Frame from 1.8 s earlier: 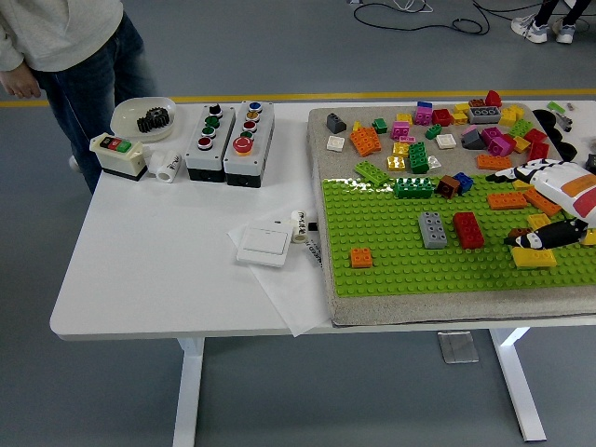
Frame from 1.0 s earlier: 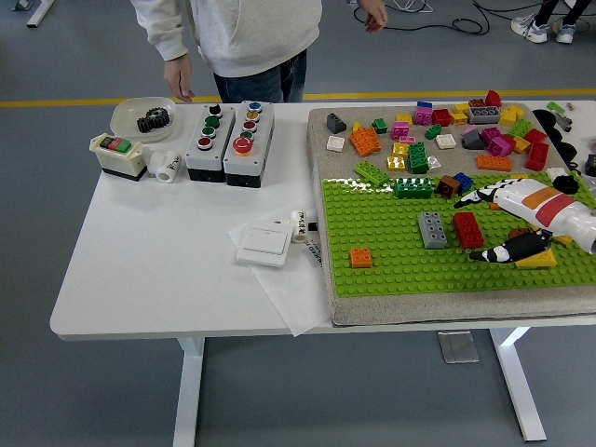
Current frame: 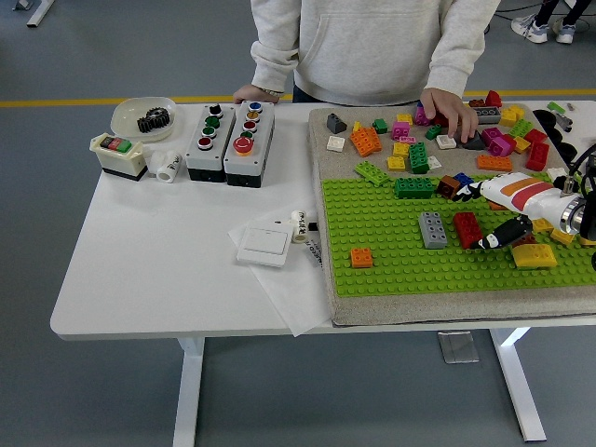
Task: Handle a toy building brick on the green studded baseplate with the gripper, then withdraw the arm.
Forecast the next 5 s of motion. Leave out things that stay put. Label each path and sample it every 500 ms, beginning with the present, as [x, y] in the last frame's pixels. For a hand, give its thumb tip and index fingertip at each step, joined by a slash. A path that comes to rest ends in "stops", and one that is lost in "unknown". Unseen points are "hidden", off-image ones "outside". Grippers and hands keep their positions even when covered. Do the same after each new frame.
red toy brick: [468, 230] [468, 230] [468, 230] [469, 230] [468, 229] [468, 226] [475, 240] [476, 251] [473, 255] [470, 257] [468, 259]
robot hand: [470, 247]/[453, 199] [471, 249]/[455, 202] [472, 251]/[456, 206] [470, 251]/[458, 213] [468, 249]/[458, 210] [468, 246]/[456, 207] [476, 260]/[463, 220] [478, 271]/[464, 231] [475, 275]/[461, 234] [471, 276]/[458, 237] [468, 279]/[456, 240]

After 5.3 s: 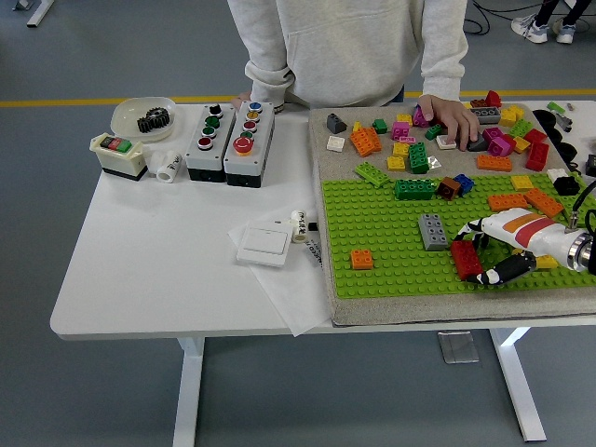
robot hand: [467, 279]/[454, 240] [471, 279]/[458, 239] [469, 281]/[457, 241] [469, 280]/[455, 235] [469, 270]/[457, 218] [468, 266]/[461, 218] [462, 280]/[460, 252] [468, 290]/[464, 264] [471, 289]/[469, 262] [472, 290]/[470, 264] [473, 292]/[472, 267]
human hand on the right: [428, 118]/[450, 142] [428, 118]/[450, 142] [428, 118]/[450, 142] [428, 118]/[450, 142] [428, 110]/[449, 139] [436, 111]/[452, 139] [455, 142]/[462, 148] [447, 156]/[477, 178] [445, 158]/[468, 179] stops

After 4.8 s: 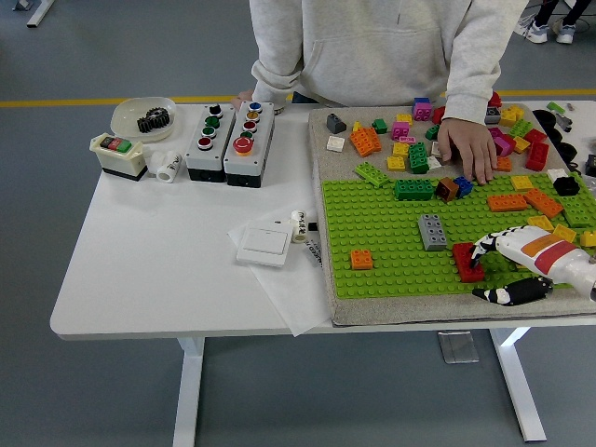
robot hand: [472, 291]/[471, 266] [474, 293]/[474, 267] [473, 297]/[473, 270] [474, 295]/[473, 266] [467, 274]/[462, 244] [454, 265]/[440, 216] [435, 261]/[416, 202] [424, 256]/[409, 202] [424, 253]/[415, 205] [426, 251]/[420, 211] [426, 250]/[422, 214]

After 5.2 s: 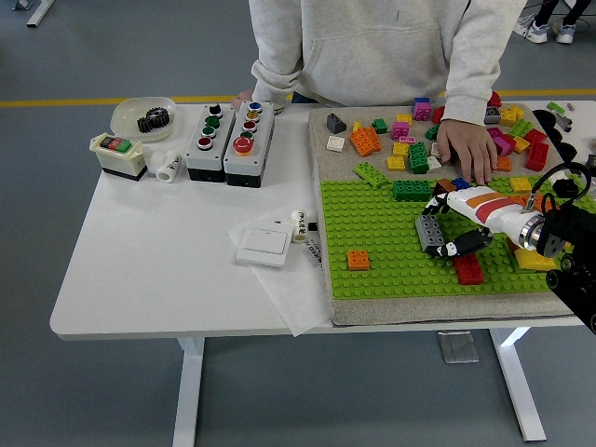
robot hand: [426, 250]/[423, 214] [427, 252]/[423, 215] [426, 250]/[421, 217] [427, 247]/[423, 217] [429, 244]/[427, 217] [434, 245]/[430, 218] [436, 251]/[416, 194] [431, 253]/[408, 199] [432, 254]/[411, 206] [430, 254]/[412, 213] [428, 254]/[412, 216]
human hand on the right: [444, 159]/[467, 181] [447, 156]/[467, 178] [430, 151]/[448, 177] [418, 149]/[435, 177] stops

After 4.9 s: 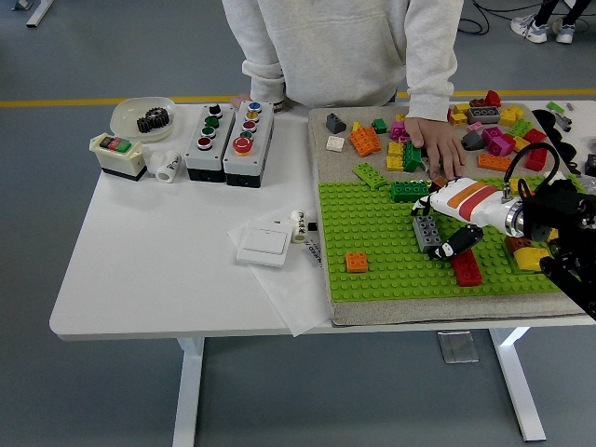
gray toy brick: [427, 234] [427, 236] [427, 237] [427, 237] [425, 237] [424, 236] [426, 233] [436, 237] [440, 242] [425, 253] [430, 258]
robot hand: [428, 254]/[412, 215] [427, 253]/[415, 217] [425, 253]/[417, 218] [424, 253]/[417, 218] [423, 253]/[414, 217] [422, 253]/[414, 216] [422, 249]/[416, 214] [428, 251]/[424, 216] [431, 258]/[431, 229] [416, 269]/[416, 242] [421, 274]/[420, 247]

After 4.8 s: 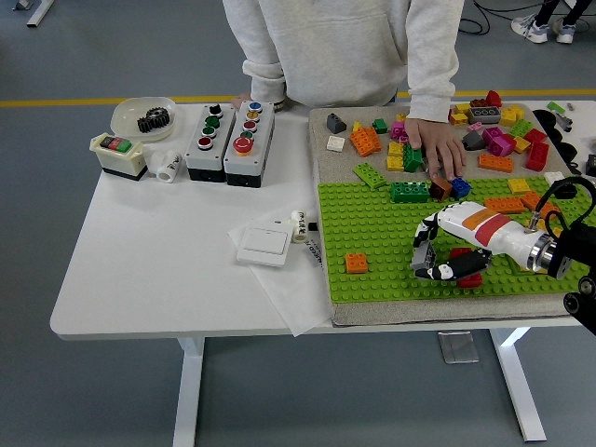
gray toy brick: [424, 257] [440, 260] [433, 259] [424, 263] [423, 264] [423, 264] [424, 263] [424, 264] [427, 248] stops
robot hand: [415, 274]/[414, 247] [428, 274]/[428, 247] [425, 271]/[418, 236] [431, 270]/[418, 223] [423, 261]/[411, 210] [425, 264]/[414, 214] [431, 267]/[421, 218] [441, 262]/[431, 212] [450, 254]/[444, 203] [447, 255]/[439, 204] [435, 258]/[424, 208]
human hand on the left: [244, 101]/[233, 105] [244, 101]/[233, 105] [244, 101]/[233, 105] [244, 101]/[233, 105] [283, 83]/[289, 82] [360, 170]/[369, 174] [414, 240]/[421, 246] [414, 244]/[418, 250] [408, 237]/[424, 222] [395, 193]/[412, 197] [297, 87]/[312, 94]

